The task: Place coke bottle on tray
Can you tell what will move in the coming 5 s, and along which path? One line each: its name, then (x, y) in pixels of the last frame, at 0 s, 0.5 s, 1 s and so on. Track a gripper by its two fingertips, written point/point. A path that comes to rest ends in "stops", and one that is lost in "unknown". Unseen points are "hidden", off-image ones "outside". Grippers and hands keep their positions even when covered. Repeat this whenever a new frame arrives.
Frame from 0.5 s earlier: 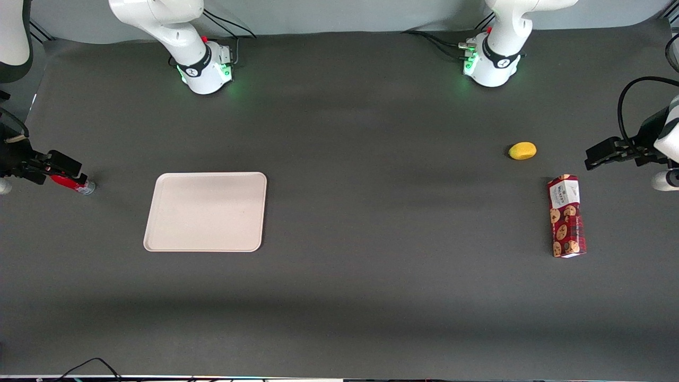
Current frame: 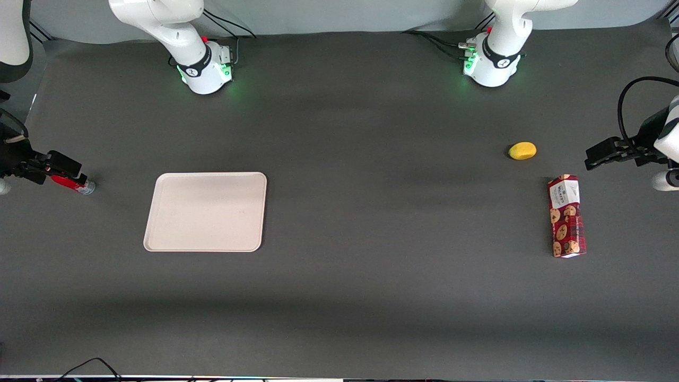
gripper: (46, 181)/(84, 181) (48, 181)/(85, 181) (48, 180)/(85, 182) (44, 170)/(80, 173) outside/(12, 147) outside/(6, 152) (19, 150)/(42, 160) (22, 155)/(44, 166) (33, 159)/(55, 169) (39, 162)/(58, 170) (48, 166)/(55, 170)

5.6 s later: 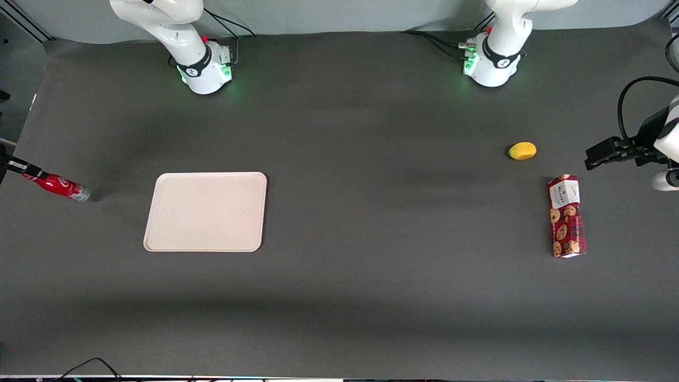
red coke bottle: (58, 186) (15, 181) (40, 187) (108, 202) (143, 215) (157, 218) stops
gripper: (40, 174)/(47, 177) outside (13, 172)/(24, 174) (92, 187)/(102, 190) (128, 206)/(137, 209) (141, 208)/(150, 210) (139, 207)/(151, 211) (129, 205)/(156, 212) (105, 193)/(134, 201) (53, 143)/(87, 151) (66, 158)/(101, 163)

